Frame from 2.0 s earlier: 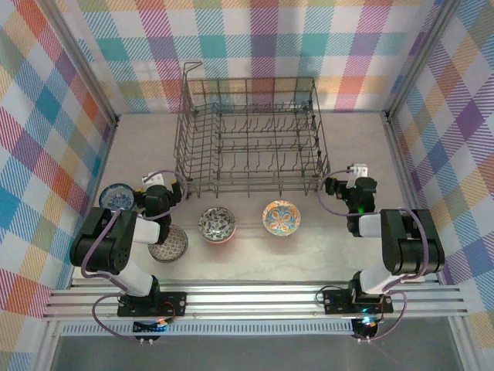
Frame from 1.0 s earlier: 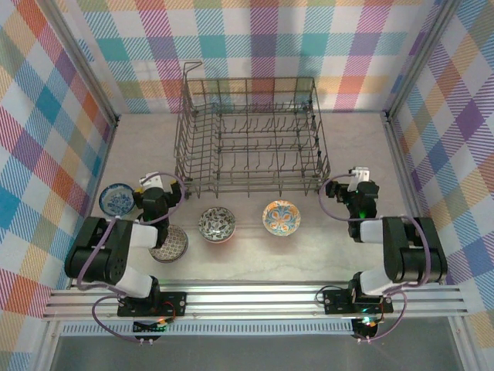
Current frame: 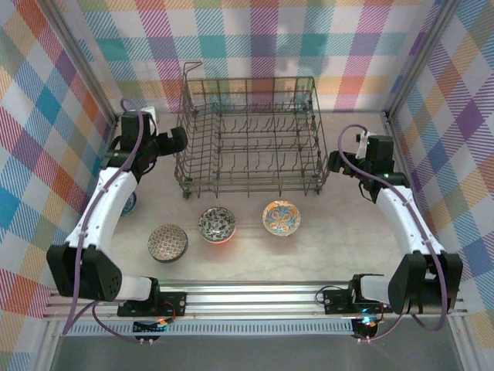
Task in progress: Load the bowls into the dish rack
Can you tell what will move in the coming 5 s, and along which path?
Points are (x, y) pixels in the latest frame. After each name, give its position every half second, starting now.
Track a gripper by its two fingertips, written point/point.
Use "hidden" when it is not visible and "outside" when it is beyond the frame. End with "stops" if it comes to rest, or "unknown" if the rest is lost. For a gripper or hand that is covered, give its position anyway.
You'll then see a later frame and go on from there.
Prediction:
grey wire dish rack: (251, 138) (251, 138) (251, 138) (253, 139) (260, 140) (274, 142) (287, 144) (298, 145) (303, 146) stops
orange and blue floral bowl: (281, 218) (281, 218) (281, 218) (281, 218) (281, 218) (281, 218) (281, 218) (283, 220) (288, 224) stops
robot's left gripper: (153, 141)/(181, 135) (170, 152)/(196, 147) (181, 154)/(206, 152) (184, 156)/(211, 155) (186, 157)/(213, 157) (206, 163)/(231, 164) (223, 166)/(247, 168) (233, 170)/(257, 172) (247, 174)/(272, 175) (242, 167)/(269, 168) (230, 128)/(255, 126)
robot's right gripper: (334, 158)/(361, 162) (330, 158)/(354, 160) (335, 157)/(359, 158) (322, 146)/(347, 146) (330, 158)/(352, 159) (349, 161)/(370, 165) (364, 164)/(385, 171) (375, 152)/(402, 163) (359, 180)/(383, 193) stops

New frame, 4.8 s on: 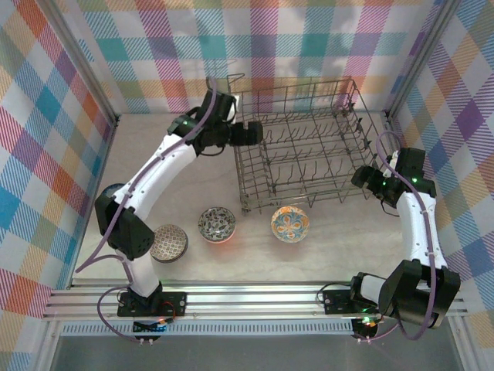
orange and blue floral bowl: (290, 225) (290, 225) (290, 225) (291, 226) (292, 228) (292, 228) (292, 228) (296, 233) (299, 236) (301, 239) (301, 240)
robot's left gripper: (231, 136)/(257, 134) (229, 132)/(252, 132) (237, 145)/(252, 144) (239, 147)/(252, 145) (235, 149)/(255, 146) (235, 137)/(255, 135) (241, 148)/(254, 147) (243, 153)/(255, 152) (247, 158)/(260, 157) (249, 165)/(266, 164) (240, 158)/(261, 156)
robot's right gripper: (357, 179)/(382, 193) (357, 179)/(381, 194) (361, 171)/(385, 186) (365, 164)/(388, 179) (368, 165)/(393, 180) (356, 173)/(378, 190) (352, 172)/(373, 190) (356, 170)/(377, 189) (359, 164)/(380, 182) (362, 163)/(384, 179) (365, 162)/(388, 177)

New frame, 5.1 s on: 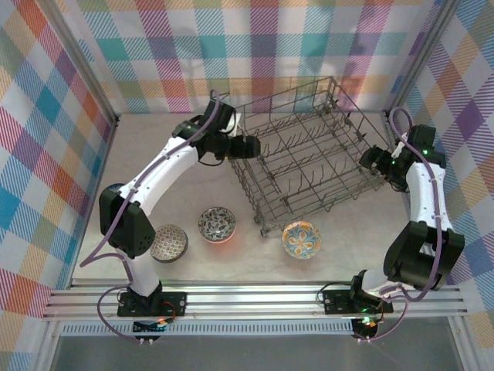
robot's left gripper: (236, 153)/(257, 151) (240, 152)/(255, 151) (245, 154)/(257, 152) (247, 158)/(260, 156) (241, 153)/(262, 151) (230, 156)/(251, 154) (230, 165)/(250, 164) (227, 168)/(247, 166) (228, 170)/(247, 169) (229, 174)/(247, 174) (228, 180)/(246, 179)
robot's right gripper: (364, 163)/(388, 178) (360, 166)/(382, 182) (360, 164)/(382, 179) (362, 162)/(384, 177) (372, 155)/(397, 169) (347, 182)/(369, 186) (329, 203)/(347, 200) (317, 211)/(335, 206) (321, 223)/(336, 214) (319, 244)/(331, 231) (315, 241)/(326, 229)

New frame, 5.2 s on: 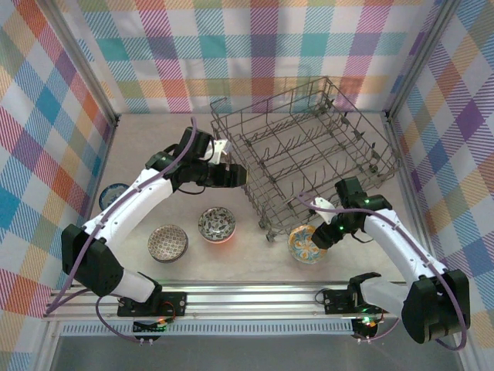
robot's left gripper: (228, 179)/(245, 179) (230, 181)/(245, 181) (234, 210)/(247, 209) (236, 226)/(251, 224) (248, 239)/(264, 237) (263, 247)/(280, 245) (274, 248)/(291, 244) (279, 250)/(295, 246) (280, 263)/(297, 260) (283, 260)/(300, 257) (287, 259)/(300, 257)
robot's right gripper: (315, 240)/(326, 229) (310, 227)/(324, 211) (308, 213)/(325, 198) (306, 210)/(324, 197) (308, 196)/(327, 180) (311, 187)/(333, 173) (312, 185)/(334, 171) (314, 188)/(336, 173) stops

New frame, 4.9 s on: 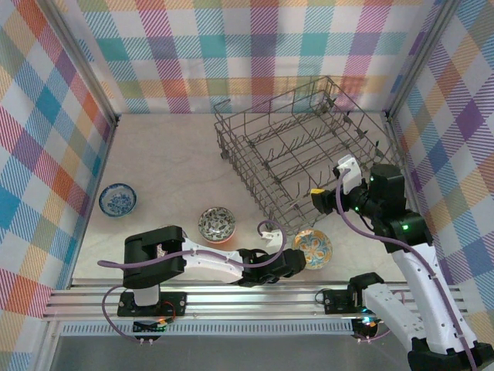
orange and blue floral bowl: (312, 249) (310, 251) (306, 257) (291, 259) (265, 254) (260, 250) (255, 245) (252, 243) (252, 243) (254, 243) (257, 244)
robot's left gripper: (287, 259)/(301, 257) (290, 259)/(299, 258) (293, 259)/(296, 258) (276, 260)/(278, 260) (244, 252)/(246, 252) (234, 245)/(246, 243) (236, 228)/(252, 230) (224, 233)/(240, 236) (230, 241)/(243, 242) (234, 243)/(240, 243) (238, 241)/(239, 241)

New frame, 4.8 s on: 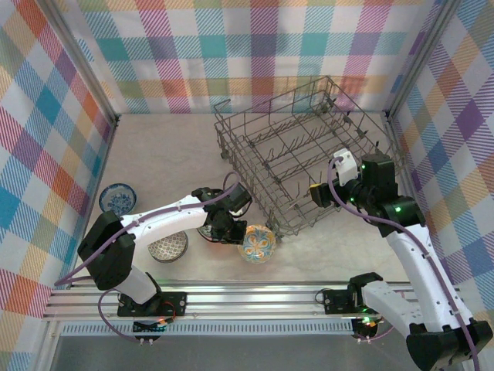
orange and blue floral bowl: (257, 244) (257, 243) (257, 243) (257, 242) (259, 238) (252, 233) stops
robot's left gripper: (237, 242)/(239, 242) (238, 239)/(239, 239) (234, 240)/(242, 240) (238, 242)/(241, 242) (241, 237)/(242, 237) (234, 232)/(235, 232) (233, 235)/(234, 235) (233, 238)/(236, 237) (232, 237)/(238, 236) (232, 238)/(238, 238) (236, 236)/(237, 236)
robot's right gripper: (313, 187)/(336, 174) (314, 186)/(337, 174) (314, 187)/(337, 174) (314, 188)/(337, 176) (314, 188)/(337, 176) (312, 189)/(335, 177) (311, 191)/(333, 180) (310, 193)/(332, 182) stops

